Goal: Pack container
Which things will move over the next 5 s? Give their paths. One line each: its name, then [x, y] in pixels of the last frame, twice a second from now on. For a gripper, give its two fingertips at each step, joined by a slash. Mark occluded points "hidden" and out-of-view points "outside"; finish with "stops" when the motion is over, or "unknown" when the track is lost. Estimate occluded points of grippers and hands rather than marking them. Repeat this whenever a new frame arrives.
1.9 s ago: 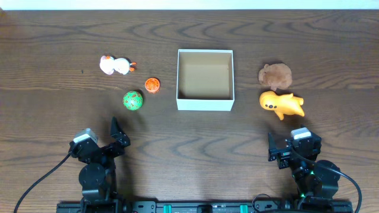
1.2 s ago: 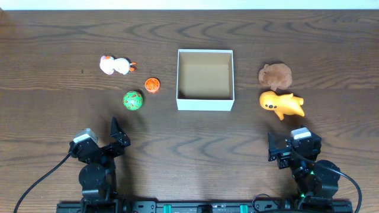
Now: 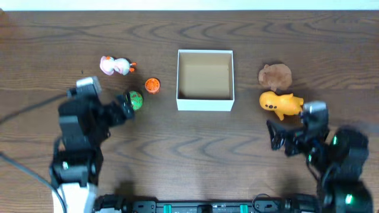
brown plush animal: [275, 76] [275, 76] [275, 76] [275, 76] [277, 80] [259, 57] [208, 59] [198, 72] stops
robot's left gripper: [97, 100]/[127, 92] [92, 88]/[123, 81] [91, 95]/[123, 87] stops
robot's right gripper: [268, 120]/[298, 114] [265, 83]/[292, 80] [264, 74]/[293, 71] [267, 70]/[294, 68] [276, 75]/[277, 75] [260, 51]/[262, 50] [198, 47]/[200, 47] [196, 67]/[198, 67] [187, 66]/[204, 65] [195, 47]/[221, 44] [277, 60]/[307, 65]

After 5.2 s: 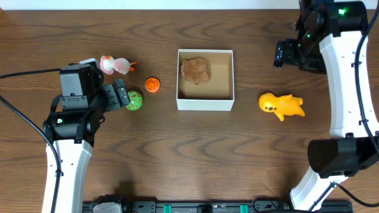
yellow rubber figure: [281, 106] [281, 106] [281, 106] [281, 106] [281, 106] [281, 103] [246, 82] [221, 71] [217, 73] [216, 79] [218, 84]
robot's right gripper: [279, 67]/[309, 72] [270, 90]/[297, 92] [266, 96]/[296, 97] [258, 103]/[282, 104] [263, 105]/[281, 107] [275, 106]/[275, 106] [248, 75]/[248, 75] [217, 82]/[217, 81] [224, 81]/[224, 81] [221, 85]/[221, 85] [226, 94]/[225, 89]

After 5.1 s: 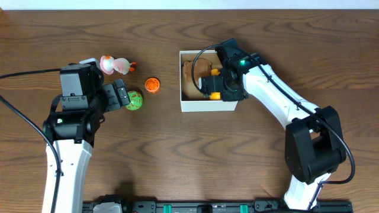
robot's left gripper: [91, 95]/[122, 88] [91, 95]/[122, 88] [93, 97]/[124, 89] [104, 97]/[133, 92] [105, 63]/[132, 63] [117, 62]/[136, 66] [117, 66]/[129, 69] [121, 74]/[121, 74] [150, 60]/[151, 60] [201, 83]/[202, 83] [195, 95]/[199, 97]
robot's right gripper: [226, 96]/[225, 84] [228, 85]/[235, 54] [270, 74]/[300, 75] [279, 76]/[305, 86] [279, 78]/[306, 88] [281, 80]/[309, 90] [282, 86]/[310, 96] [281, 89]/[309, 100] stops

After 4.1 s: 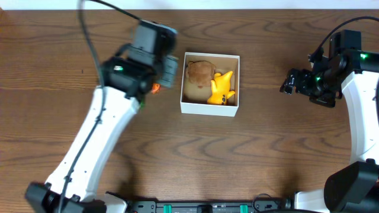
green patterned ball: [133, 101] [133, 101] [133, 101] [133, 101] [133, 101] [132, 101] [132, 101] [131, 101] [133, 102] [146, 93] [205, 82]
robot's left gripper: [165, 66]/[166, 66] [201, 86]/[202, 87] [192, 93]/[202, 98] [197, 87]/[215, 98] [164, 81]/[189, 91] [115, 90]/[141, 89] [123, 103]/[147, 102] [122, 99]/[141, 98] [126, 108]/[137, 107] [137, 82]/[149, 82] [204, 77]/[214, 82]

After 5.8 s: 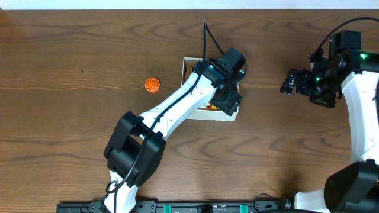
robot's left gripper: [214, 96]/[233, 108] [211, 86]/[231, 99] [213, 79]/[232, 92] [217, 81]/[234, 94] [217, 86]/[230, 99] [198, 91]/[210, 103] [190, 84]/[204, 96] [143, 70]/[167, 74] [141, 79]/[165, 80] [143, 84]/[165, 85] [147, 87]/[161, 88]

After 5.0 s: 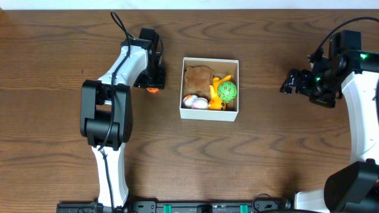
small round orange toy: [153, 86] [153, 85] [153, 85] [153, 86] [152, 86] [149, 90] [159, 82] [187, 89] [190, 92] stops
robot's left gripper: [147, 87]/[161, 88] [142, 74]/[158, 76] [141, 77]/[162, 80] [143, 83]/[162, 85] [145, 85]/[160, 87] [144, 90]/[157, 92] [150, 64]/[165, 67] [190, 82]/[203, 88] [182, 82]/[205, 93] [121, 64]/[157, 69] [42, 119]/[93, 111]
robot's right gripper: [281, 90]/[309, 100] [281, 90]/[309, 101] [281, 90]/[309, 101] [281, 91]/[309, 101] [281, 91]/[309, 101] [281, 91]/[309, 101] [281, 91]/[309, 101] [281, 91]/[309, 102] [281, 91]/[309, 100] [282, 77]/[312, 76] [295, 116]/[339, 99]

